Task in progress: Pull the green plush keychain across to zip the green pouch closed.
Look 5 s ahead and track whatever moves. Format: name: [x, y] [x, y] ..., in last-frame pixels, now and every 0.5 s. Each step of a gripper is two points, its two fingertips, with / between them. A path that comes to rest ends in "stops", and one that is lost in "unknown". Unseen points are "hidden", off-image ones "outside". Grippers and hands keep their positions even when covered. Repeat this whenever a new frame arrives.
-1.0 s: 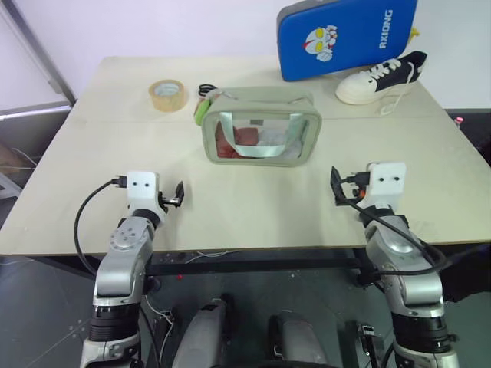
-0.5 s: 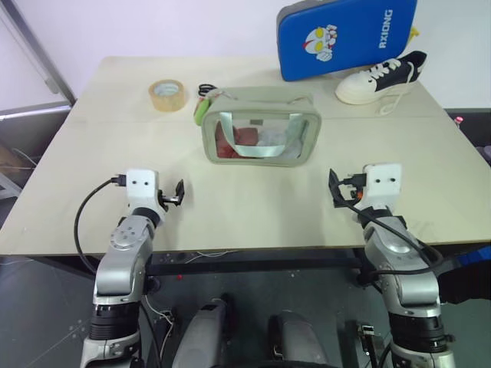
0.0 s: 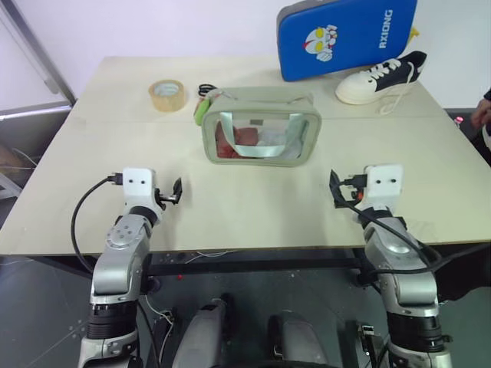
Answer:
green pouch with clear window: [262, 127] [259, 127] [254, 125] [250, 125] [243, 147] [240, 152] [240, 153] [240, 154] [238, 153] [233, 154] [232, 154]
green plush keychain: [203, 109] [199, 109] [196, 107] [194, 109] [180, 135] [174, 142] [172, 140] [170, 139] [183, 92] [221, 123] [225, 119]
left gripper: [180, 177]/[140, 179] [192, 132]/[164, 113] [202, 115]/[179, 86] [194, 113]/[168, 84] [176, 113]/[147, 90] [170, 119]/[142, 96] [161, 125]/[142, 109] [167, 133]/[159, 125] [183, 89]/[180, 81] [200, 129]/[192, 109] [176, 143]/[163, 116]
right gripper: [332, 169]/[374, 170] [308, 127]/[338, 97] [269, 123]/[283, 89] [264, 122]/[272, 110] [262, 143]/[272, 130] [259, 153]/[262, 130] [283, 144]/[288, 125] [283, 150]/[286, 139] [279, 151]/[283, 143] [274, 149]/[277, 142] [272, 148]/[276, 140]

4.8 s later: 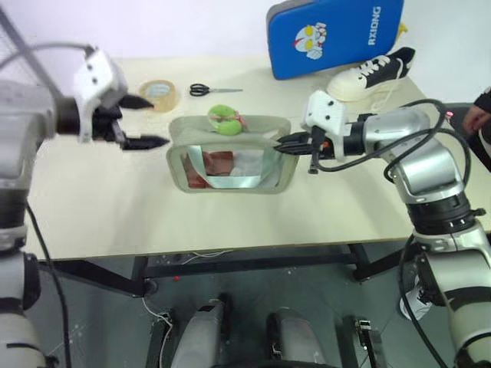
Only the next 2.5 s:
green pouch with clear window: [232, 154] [232, 154] [237, 152] [239, 150] [240, 146] [243, 143]
green plush keychain: [226, 120] [224, 117] [227, 113] [228, 107] [280, 95] [337, 99]
left gripper: [170, 141]/[154, 106] [183, 145]/[176, 132] [193, 145]/[190, 142] [196, 143]/[192, 140] [197, 142]/[193, 139] [201, 143]/[197, 140]
right gripper: [273, 148]/[276, 140] [271, 148]/[275, 140] [248, 130]/[252, 110] [230, 120]/[235, 102] [282, 107]/[286, 96] [336, 103]/[341, 94]

